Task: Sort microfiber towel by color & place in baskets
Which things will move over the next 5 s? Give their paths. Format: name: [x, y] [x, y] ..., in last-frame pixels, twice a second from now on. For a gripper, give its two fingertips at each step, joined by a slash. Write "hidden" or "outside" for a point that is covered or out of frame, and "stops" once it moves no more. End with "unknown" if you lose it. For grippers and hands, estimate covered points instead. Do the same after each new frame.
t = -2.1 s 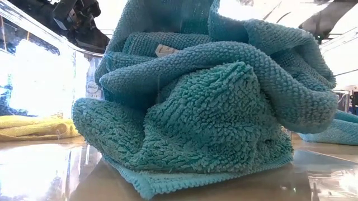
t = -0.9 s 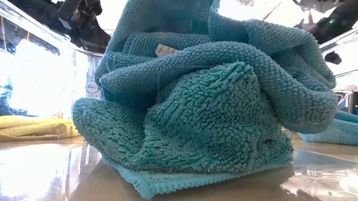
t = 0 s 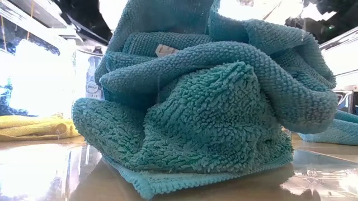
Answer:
teal microfiber towel: hidden hidden hidden hidden hidden hidden hidden [59, 28] [120, 3] [157, 7] [95, 34]
right gripper: [274, 53]/[288, 59] [282, 56]/[296, 61] [280, 56]/[294, 61] stops

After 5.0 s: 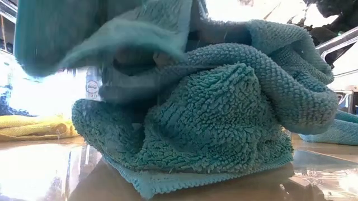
teal microfiber towel: [95, 34] [74, 94] [70, 111] [70, 106] [70, 101] stops
left gripper: outside [115, 98]/[123, 98] [110, 102]/[119, 102] [115, 80]/[127, 78] [131, 30]/[138, 28] [125, 34]/[132, 33] [120, 41]/[130, 40] [107, 52]/[123, 50] [98, 59]/[116, 56] stops
right gripper: [277, 56]/[291, 61] [277, 56]/[291, 61] [277, 56]/[291, 61] [277, 56]/[291, 61] [277, 56]/[291, 61] [277, 56]/[291, 61] [277, 56]/[291, 61] [263, 52]/[279, 58] [234, 49]/[253, 53] [214, 54]/[232, 58] [203, 65]/[218, 68]

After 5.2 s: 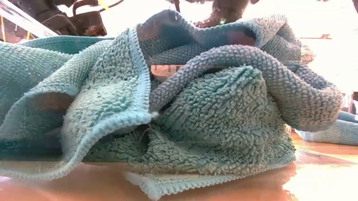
teal microfiber towel: [70, 102] [70, 102] [70, 102] [71, 102] [72, 102] [74, 102] [72, 102] [72, 102] [72, 102] [72, 102] [80, 104]
teal microfiber towel: hidden hidden [196, 14] [220, 24] [251, 36] [282, 48] [281, 36] [289, 36] [289, 35] [288, 35] [304, 78]
right gripper: [199, 70]/[213, 73] outside outside outside outside outside outside outside outside outside [268, 92]/[280, 92]

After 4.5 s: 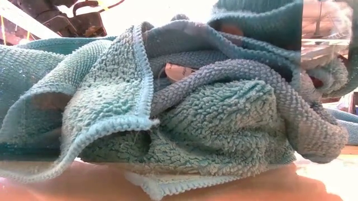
teal microfiber towel: [72, 102] [80, 104] [76, 103] stops
teal microfiber towel: [288, 35] [304, 78] [305, 61] stops
right gripper: outside [268, 92]/[280, 92] [246, 59]/[268, 61] [234, 20]/[241, 17] [213, 3]/[219, 3] [225, 36]/[234, 38] [238, 47]/[255, 53] [219, 51]/[236, 56] [201, 54]/[218, 59] [196, 55]/[213, 60] [211, 54]/[228, 58]

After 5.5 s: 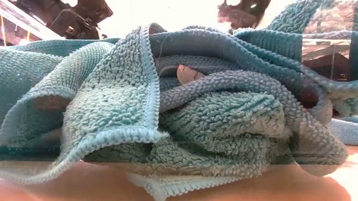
left gripper: [101, 57]/[116, 52] [109, 55]/[123, 50] [111, 55]/[125, 49] [111, 55]/[125, 49] [110, 55]/[124, 49] [107, 56]/[121, 50] stops
right gripper: [227, 53]/[243, 56] [268, 55]/[285, 58] [285, 59]/[302, 61] outside outside [274, 64]/[288, 67] outside outside outside outside outside

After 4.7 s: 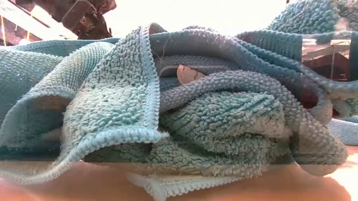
teal microfiber towel: [76, 103] [76, 103] [76, 103] [76, 103] [76, 103] [76, 103] [76, 103] [76, 103] [74, 107] [68, 117] [62, 124]
teal microfiber towel: [305, 61] [305, 61] [305, 61] [305, 61] [305, 61] [305, 61] [305, 61] [305, 61] [306, 65] [309, 77] [310, 77]
light blue microfiber towel: hidden hidden hidden hidden hidden hidden hidden hidden [218, 21] [187, 49] [176, 71]
left gripper: [106, 56]/[120, 50] [106, 56]/[120, 50] [106, 56]/[120, 50] [106, 56]/[120, 50] [107, 56]/[121, 50] [110, 55]/[124, 50] [121, 52]/[134, 46] [129, 49]/[140, 44] stops
right gripper: outside outside outside outside outside outside outside outside outside [209, 39]/[221, 39] [204, 70]/[221, 70]

